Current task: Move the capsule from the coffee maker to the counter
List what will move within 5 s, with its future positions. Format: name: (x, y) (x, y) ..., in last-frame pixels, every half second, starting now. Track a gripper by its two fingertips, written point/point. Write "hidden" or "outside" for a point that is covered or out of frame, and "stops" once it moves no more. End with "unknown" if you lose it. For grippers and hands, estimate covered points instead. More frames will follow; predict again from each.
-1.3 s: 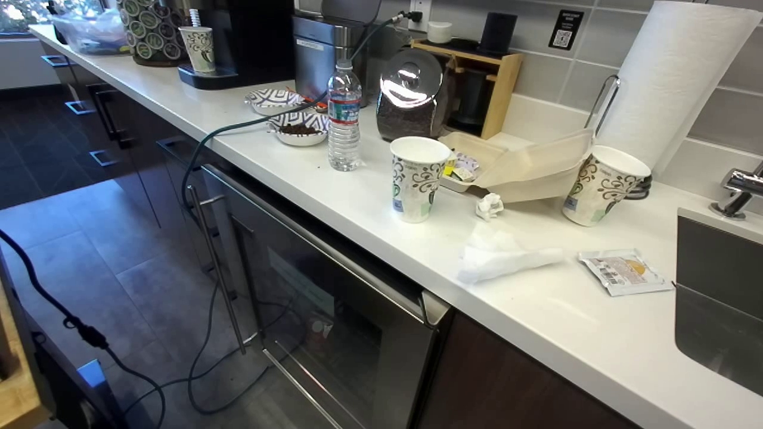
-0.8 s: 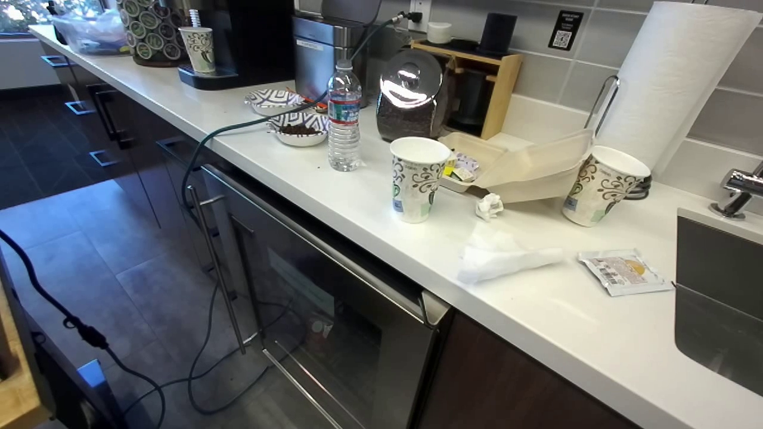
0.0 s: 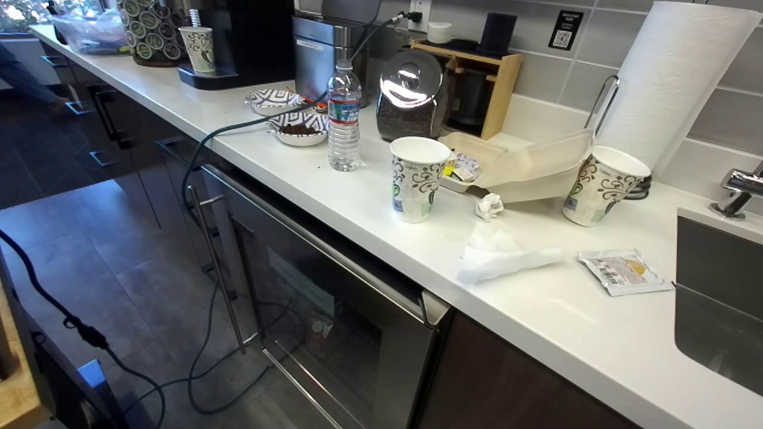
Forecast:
white coffee capsule: hidden hidden hidden hidden hidden hidden hidden hidden (221, 60) (234, 69) (246, 81)
black robot gripper: outside outside outside outside outside outside outside outside (216, 55)/(222, 50) (232, 65)/(235, 59) (246, 77)/(245, 71)

